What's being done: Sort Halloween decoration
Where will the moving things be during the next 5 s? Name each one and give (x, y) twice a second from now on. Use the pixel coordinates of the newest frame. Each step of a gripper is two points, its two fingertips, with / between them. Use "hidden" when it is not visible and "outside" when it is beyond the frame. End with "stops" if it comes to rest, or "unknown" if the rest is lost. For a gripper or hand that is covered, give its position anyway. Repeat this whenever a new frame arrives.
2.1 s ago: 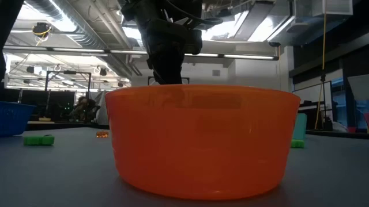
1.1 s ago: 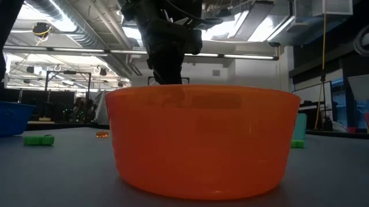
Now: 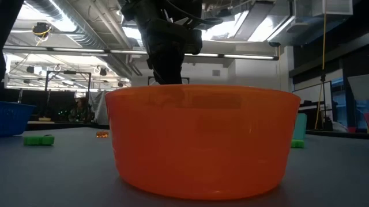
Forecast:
robot's left gripper: (181, 100)/(182, 98) (181, 100)/(182, 98) (181, 100)/(182, 98) (181, 100)/(182, 98) (181, 100)/(182, 98) (181, 100)/(182, 98) (181, 100)/(182, 98) (181, 100)/(182, 98) (181, 100)/(182, 98) (181, 100)/(182, 98) (225, 69)/(225, 65)

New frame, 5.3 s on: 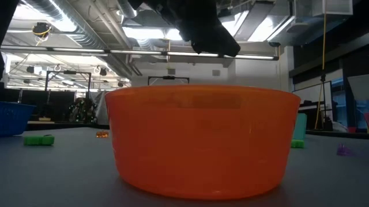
small purple toy: (344, 150) (343, 150) (343, 150) (343, 150) (344, 150) (344, 150) (345, 151) (341, 148) (328, 140) (260, 86) hidden
robot's left gripper: (238, 52)/(238, 48) (233, 49)/(233, 44) (171, 10)/(167, 3) (143, 20)/(139, 13) (141, 25)/(137, 18) (141, 25)/(137, 18) (142, 25)/(138, 18) (142, 25)/(138, 18) (142, 25)/(138, 18) (141, 23)/(137, 16) outside
robot's right gripper: outside outside outside/(364, 105) (322, 83)/(323, 103) (344, 134)/(345, 144) (353, 150)/(348, 157) (345, 156)/(340, 160) (342, 158)/(340, 159) (329, 144)/(326, 147) (261, 84)/(262, 91) (181, 16)/(183, 25)

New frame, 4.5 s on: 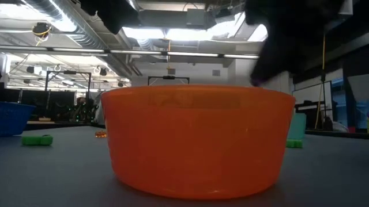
robot's left gripper: (141, 22)/(137, 15) outside outside outside outside outside outside outside (169, 13)/(174, 1) (175, 18)/(182, 7) (176, 15)/(182, 5)
robot's right gripper: (254, 79)/(256, 86) (179, 15)/(181, 23) outside outside outside outside outside outside/(174, 5) outside/(177, 7) stops

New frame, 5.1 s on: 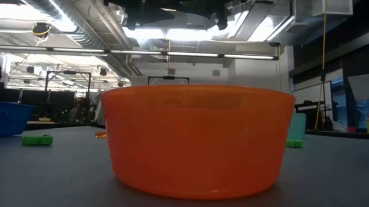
robot's left gripper: (176, 15)/(182, 6) (177, 14)/(181, 6) (178, 10)/(181, 5) (179, 8)/(180, 6) (179, 8)/(179, 8) (179, 7)/(179, 7) (180, 7)/(180, 6) (179, 7)/(179, 7) (174, 1)/(174, 1) (93, 20)/(93, 20) outside
robot's right gripper: (173, 1)/(177, 8) (173, 1)/(177, 7) (174, 2)/(178, 9) (175, 3)/(179, 9) (175, 3)/(179, 9) (174, 2)/(178, 9) outside/(177, 8) outside/(181, 12) outside outside outside/(215, 8)

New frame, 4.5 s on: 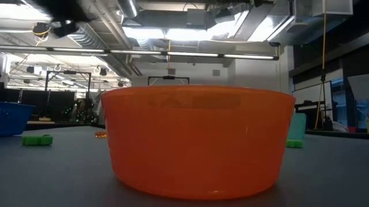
robot's left gripper: (93, 20)/(93, 20) outside outside (1, 64)/(4, 55) (128, 3)/outside (138, 76)/(139, 69) (111, 125)/(108, 123) (107, 129)/(102, 128) (101, 133)/(96, 133) (104, 138)/(100, 138) (102, 141)/(98, 141)
robot's right gripper: outside outside/(215, 8) outside/(212, 8) outside/(212, 7) outside/(211, 6) outside/(211, 6) outside/(211, 6) (208, 2)/(213, 12) stops

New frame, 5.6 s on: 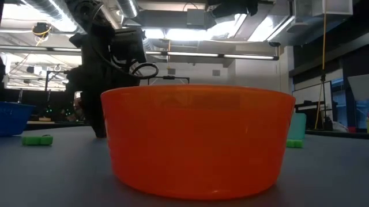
robot's left gripper: (105, 137)/(103, 137) (168, 88)/(169, 87) (176, 75)/(177, 76) (163, 89)/(165, 90) (167, 86)/(172, 86) (178, 88)/(181, 83) (179, 79)/(176, 70) (122, 96)/(114, 85) (59, 103)/(38, 96) (29, 133)/(3, 133) (36, 147)/(10, 148)
robot's right gripper: (208, 3)/(213, 13) (208, 3)/(213, 13) (209, 6)/(214, 16) (202, 27)/(207, 34) (201, 31)/(206, 37) (203, 36)/(208, 40) (205, 39)/(210, 43) stops

